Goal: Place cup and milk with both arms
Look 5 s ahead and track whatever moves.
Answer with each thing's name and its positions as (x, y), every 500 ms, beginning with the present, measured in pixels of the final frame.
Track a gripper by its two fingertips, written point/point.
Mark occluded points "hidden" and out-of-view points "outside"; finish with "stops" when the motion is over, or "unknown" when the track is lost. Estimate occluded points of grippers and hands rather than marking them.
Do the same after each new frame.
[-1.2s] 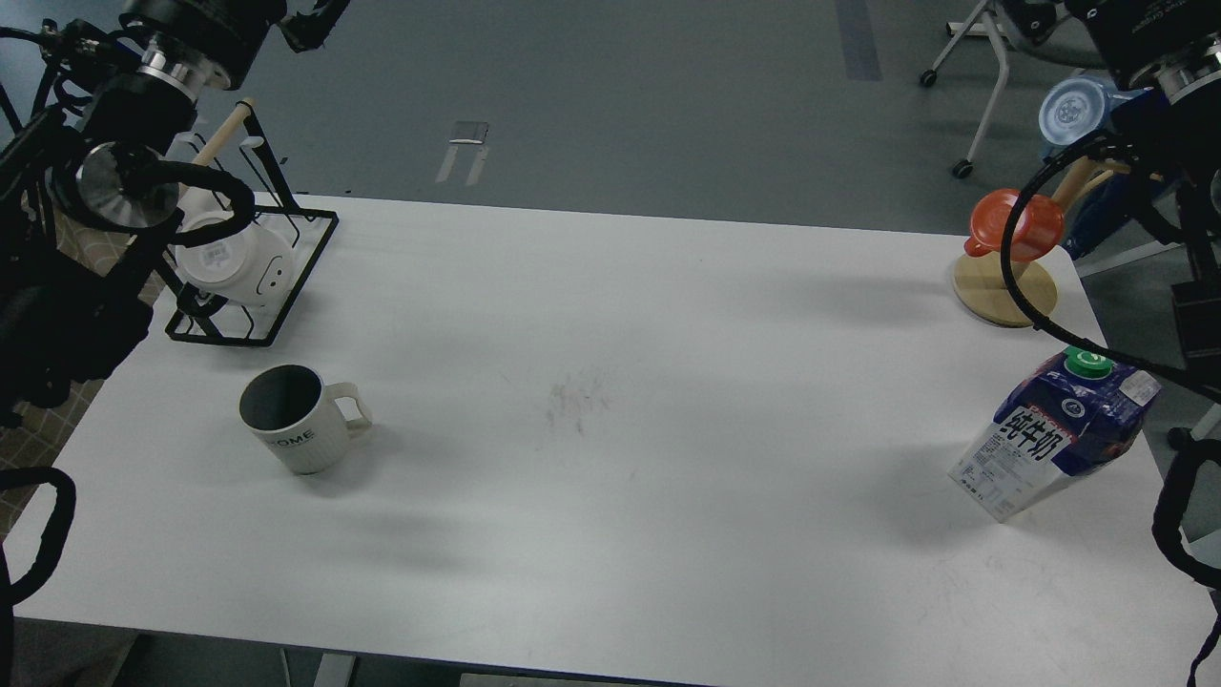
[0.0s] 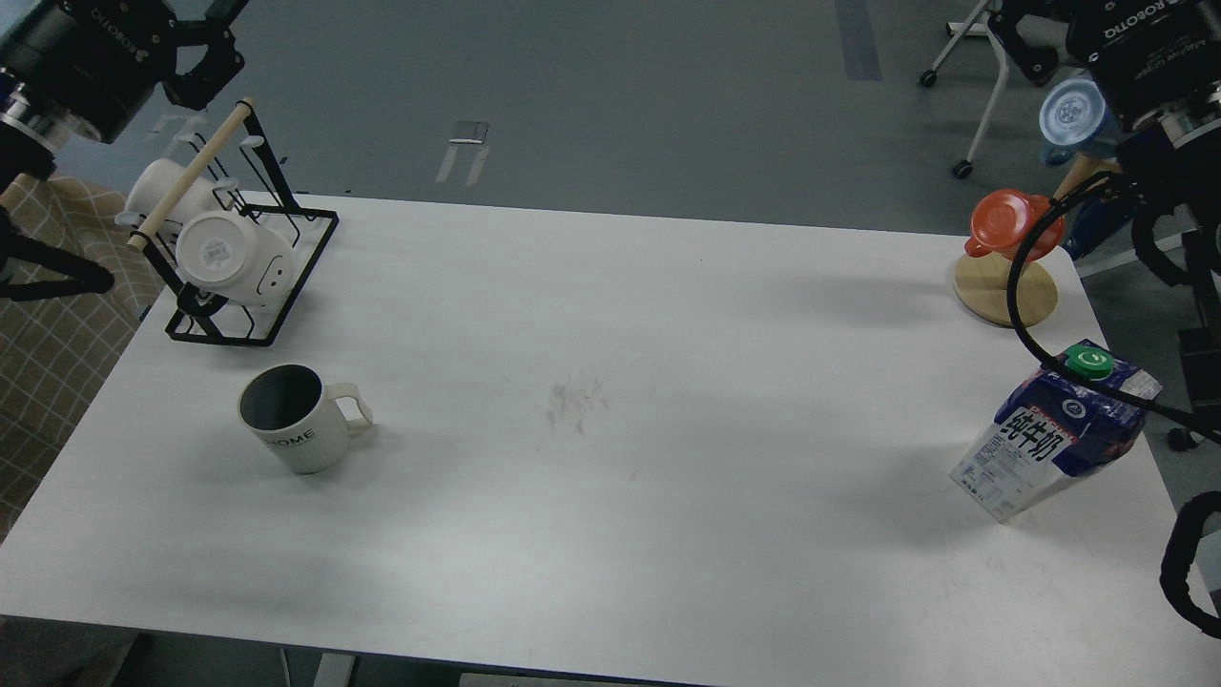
white HOME mug: (301, 418) (301, 418) (301, 418) (302, 419) (320, 398) (434, 352) (550, 372) (577, 403) stops
left gripper: (244, 0)/(124, 0) (287, 183)/(230, 175) (316, 351)/(338, 372) (271, 409)/(321, 446) (299, 387)/(333, 407) (417, 337)/(441, 351) (540, 362)/(564, 375) (581, 307)/(596, 319) (597, 125)/(599, 135) (330, 1)/(254, 0) (235, 8)/(105, 0)
right gripper: (1000, 0)/(1087, 0) (1036, 0)/(1128, 0) (1075, 0)/(1164, 0) (1102, 2)/(1187, 0) (1110, 9)/(1194, 0) (1146, 19)/(1211, 9) (1191, 36)/(1219, 36) outside outside outside (1107, 492)/(1181, 473)

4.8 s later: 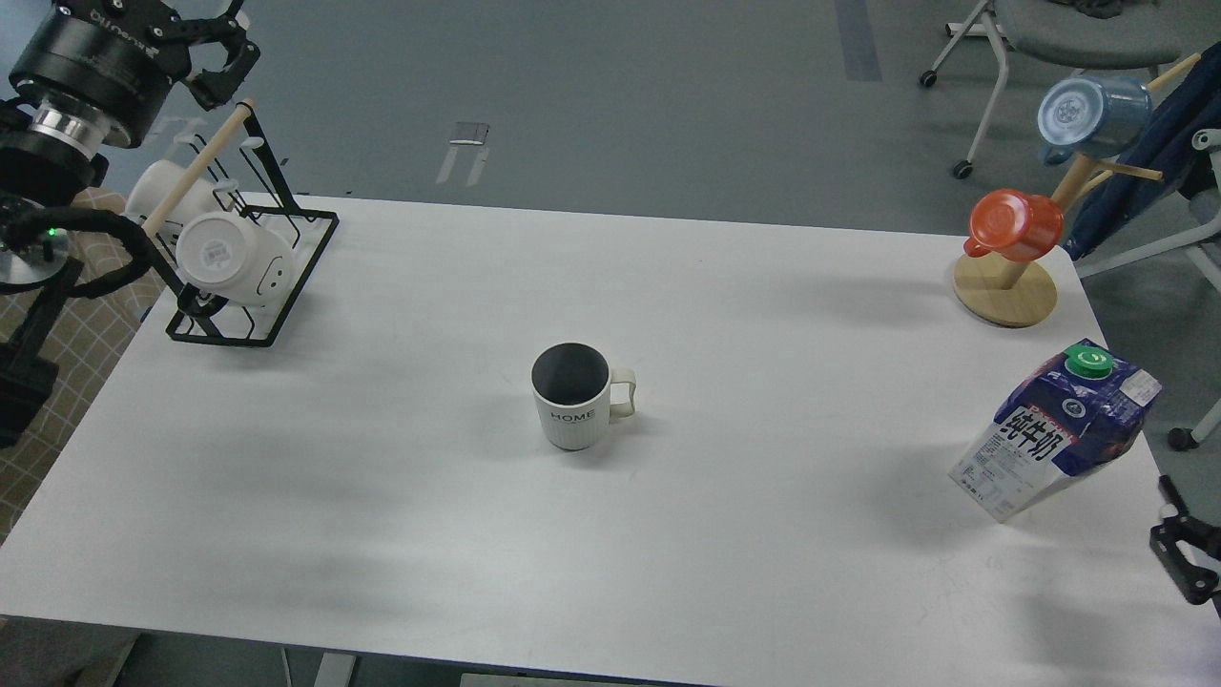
blue and white milk carton: (1053, 433) (1053, 433) (1048, 427) (1046, 413) (1044, 393) (891, 318) (773, 339) (710, 350) (697, 357) stops
left gripper: (240, 2)/(118, 0) (225, 17)/(82, 0) (220, 22)/(76, 0) (218, 24)/(74, 0) (223, 28)/(80, 0) (234, 37)/(89, 2) (228, 60)/(86, 10) (226, 77)/(87, 18) (225, 80)/(85, 20) (226, 81)/(85, 19) (228, 49)/(93, 10)
right gripper: (1164, 479)/(1219, 468) (1011, 513)/(1116, 483) (1017, 448)/(1134, 426) (1019, 403)/(1133, 397) (1019, 381)/(1119, 390) (870, 313)/(960, 319) (748, 332)/(831, 323) (687, 347)/(767, 325) (689, 372)/(763, 326) (704, 398)/(774, 337) (818, 260)/(899, 223)

